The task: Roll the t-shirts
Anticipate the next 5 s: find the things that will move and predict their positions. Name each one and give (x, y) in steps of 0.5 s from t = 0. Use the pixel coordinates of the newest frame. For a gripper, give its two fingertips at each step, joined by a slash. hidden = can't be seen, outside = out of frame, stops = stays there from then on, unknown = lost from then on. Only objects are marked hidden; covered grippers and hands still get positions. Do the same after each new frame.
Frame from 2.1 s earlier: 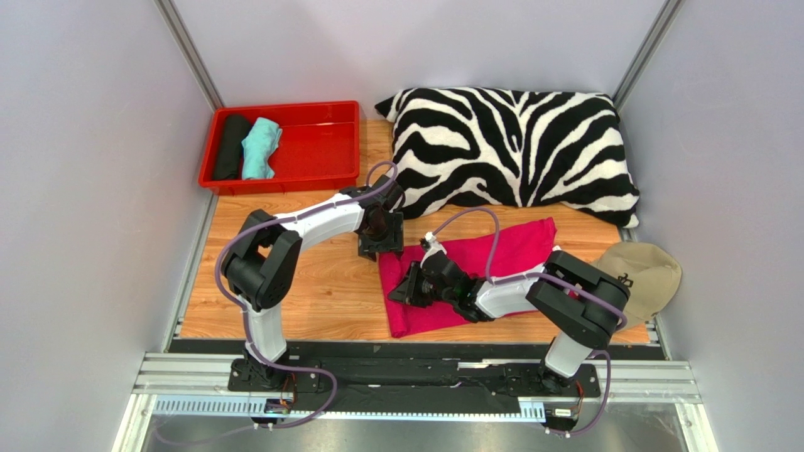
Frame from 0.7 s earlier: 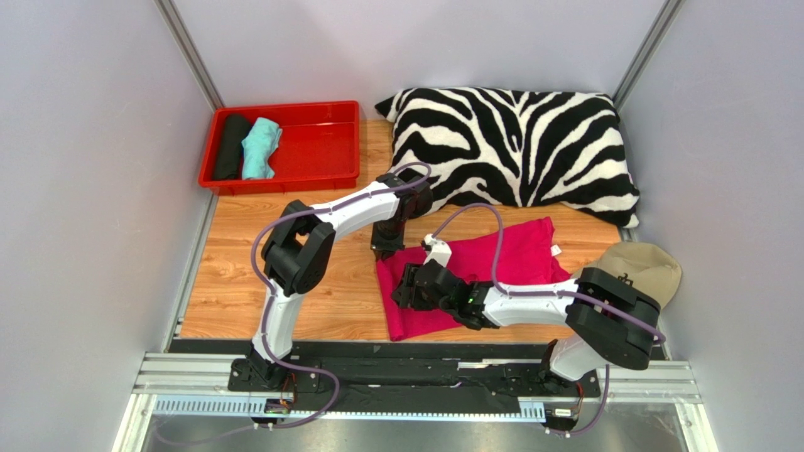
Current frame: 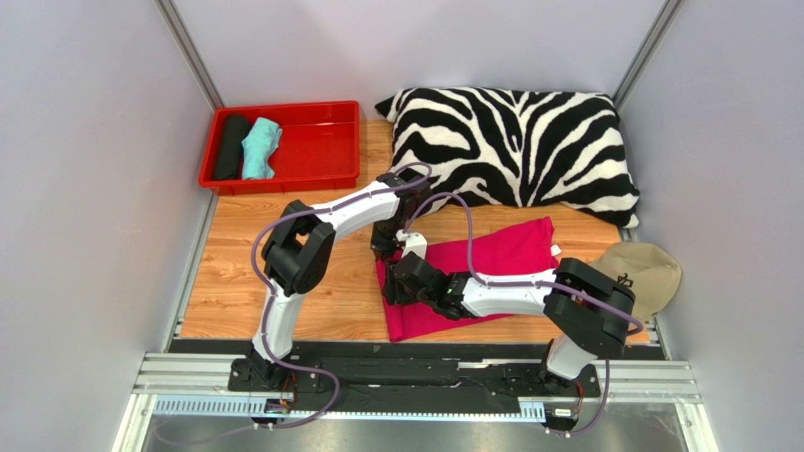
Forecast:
robot's left gripper: (380, 260)/(380, 260) (374, 261)/(393, 264) (371, 269)/(390, 267) (381, 269)/(396, 265) (379, 269)/(396, 264) (379, 271)/(395, 265) (372, 275)/(386, 267) (379, 271)/(388, 264) (387, 269)/(389, 268) stops
robot's right gripper: (384, 291)/(397, 288) (392, 293)/(394, 293) (393, 291)/(395, 292) (394, 291)/(395, 292) (394, 291)/(396, 292) (394, 291)/(396, 292) (394, 291)/(395, 292) (394, 291)/(395, 292) (395, 291)/(400, 294) (401, 300)/(412, 302) (410, 326)/(413, 326)

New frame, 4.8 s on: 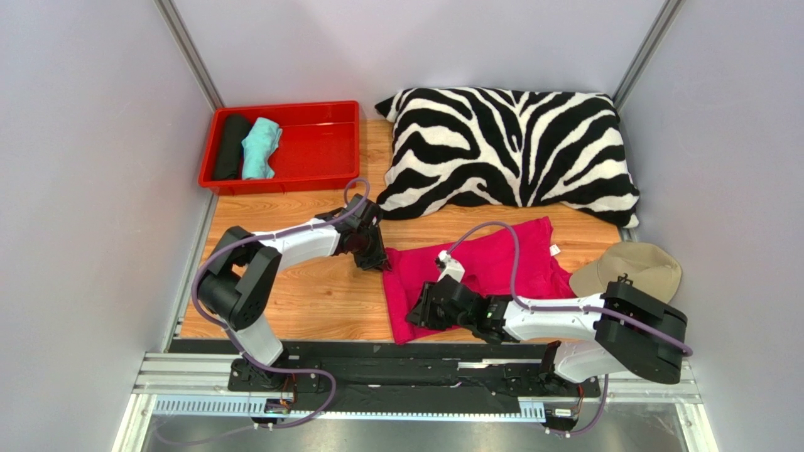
robot's left gripper: (388, 269)/(389, 269) (388, 269)/(389, 269) (388, 270)/(389, 269) (388, 270)/(390, 269) (386, 270)/(391, 269) (384, 264)/(398, 261) (392, 275)/(400, 273) (397, 279)/(404, 277) (401, 278)/(409, 277) stops
robot's right gripper: (407, 318)/(413, 318) (407, 322)/(415, 321) (381, 325)/(398, 318) (390, 330)/(407, 322) (403, 328)/(409, 326) (411, 325)/(416, 325) (412, 323)/(416, 324) (410, 322)/(418, 325) (409, 315)/(426, 319) (399, 304)/(419, 300) (414, 305)/(422, 303)

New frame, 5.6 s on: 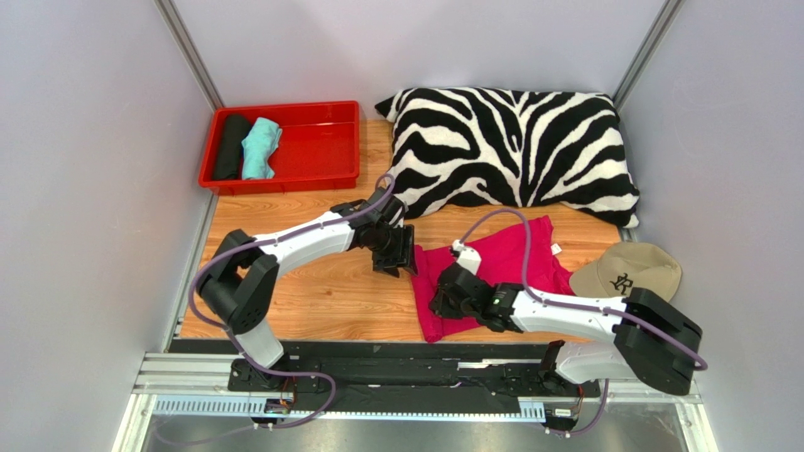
robot's left gripper: (400, 275)/(417, 274) (409, 280)/(424, 278) (410, 280)/(426, 277) (411, 279)/(424, 277) (411, 278)/(412, 277) (402, 283)/(403, 283) (401, 284)/(401, 284) (395, 283)/(405, 282) (394, 261)/(410, 258) (396, 279)/(410, 275) (407, 283)/(418, 279)
robot's right gripper: (430, 306)/(434, 306) (427, 306)/(430, 307) (427, 306)/(430, 307) (427, 306)/(430, 307) (419, 301)/(436, 302) (386, 321)/(405, 314) (396, 328)/(416, 320) (412, 325)/(422, 322) (416, 320)/(425, 319) stops

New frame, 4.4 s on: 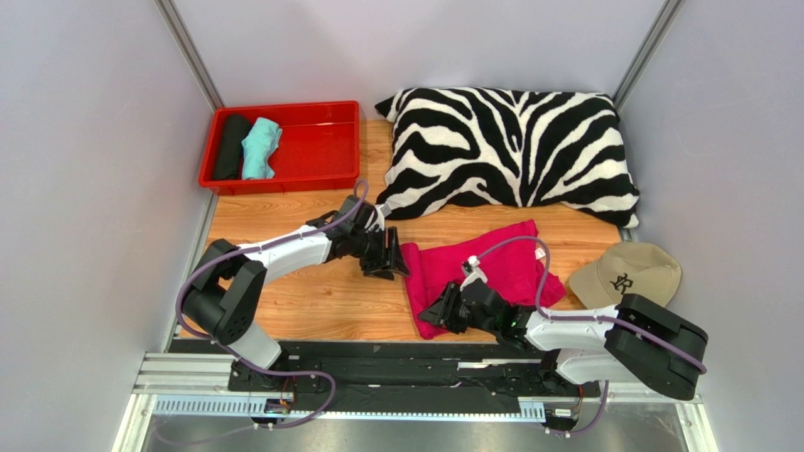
robot's left gripper: (395, 277)/(409, 274) (405, 282)/(418, 278) (415, 281)/(421, 279) (413, 282)/(419, 281) (413, 283)/(419, 282) (413, 284)/(419, 283) (413, 285)/(419, 284) (413, 286)/(419, 285) (413, 287)/(419, 286) (412, 288)/(421, 286) (401, 273)/(418, 270)
robot's right gripper: (418, 316)/(424, 319) (420, 316)/(425, 320) (424, 313)/(436, 321) (428, 301)/(440, 304) (430, 303)/(444, 304) (423, 319)/(428, 318) (411, 318)/(425, 315) (407, 316)/(424, 309) (415, 318)/(430, 312) (423, 317)/(433, 313) (430, 317)/(438, 315)

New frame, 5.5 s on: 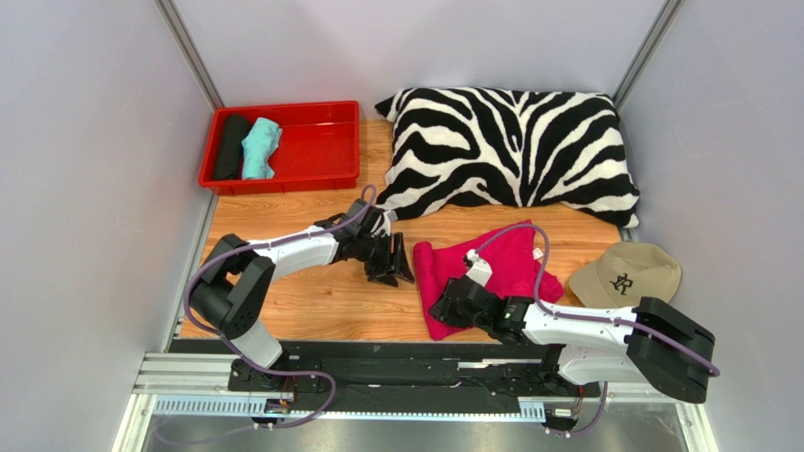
robot's left gripper: (399, 284)/(414, 280) (411, 284)/(425, 280) (424, 283)/(430, 281) (423, 283)/(426, 282) (418, 288)/(421, 287) (414, 293)/(417, 292) (413, 294)/(416, 293) (413, 294)/(416, 293) (408, 295)/(420, 292) (400, 284)/(416, 280) (411, 286)/(427, 282)
robot's right gripper: (430, 312)/(438, 314) (427, 311)/(433, 314) (428, 311)/(439, 316) (441, 323)/(448, 325) (434, 324)/(449, 324) (409, 323)/(426, 316) (410, 325)/(427, 317) (418, 322)/(431, 316) (431, 321)/(438, 318) (426, 319)/(434, 318) (427, 314)/(433, 316)

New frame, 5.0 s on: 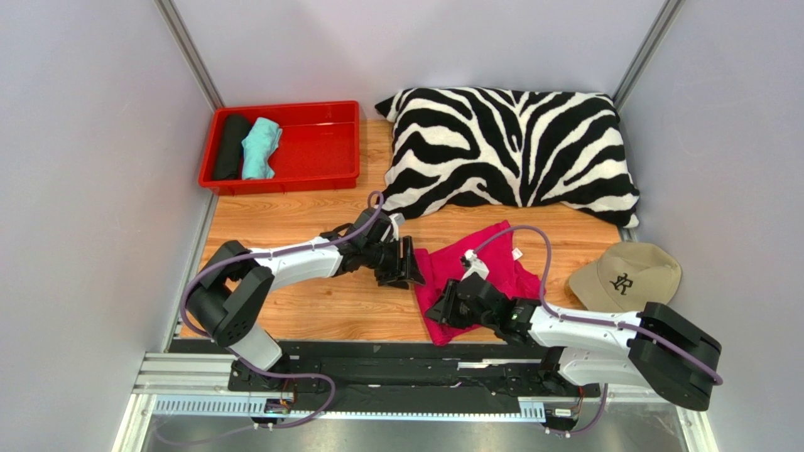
robot's left gripper: (409, 286)/(425, 283) (418, 286)/(429, 283) (417, 288)/(417, 288) (412, 292)/(413, 292) (411, 292)/(411, 292) (409, 292)/(412, 291) (403, 278)/(419, 275) (406, 288)/(422, 285) (416, 288)/(429, 284) stops
robot's right gripper: (426, 315)/(433, 316) (430, 313)/(435, 316) (421, 312)/(440, 312) (402, 317)/(424, 308) (407, 317)/(424, 308) (417, 313)/(423, 311) (417, 308)/(422, 308) (422, 308)/(426, 310) (428, 309)/(434, 313) (428, 307)/(443, 310) (416, 318)/(435, 312)

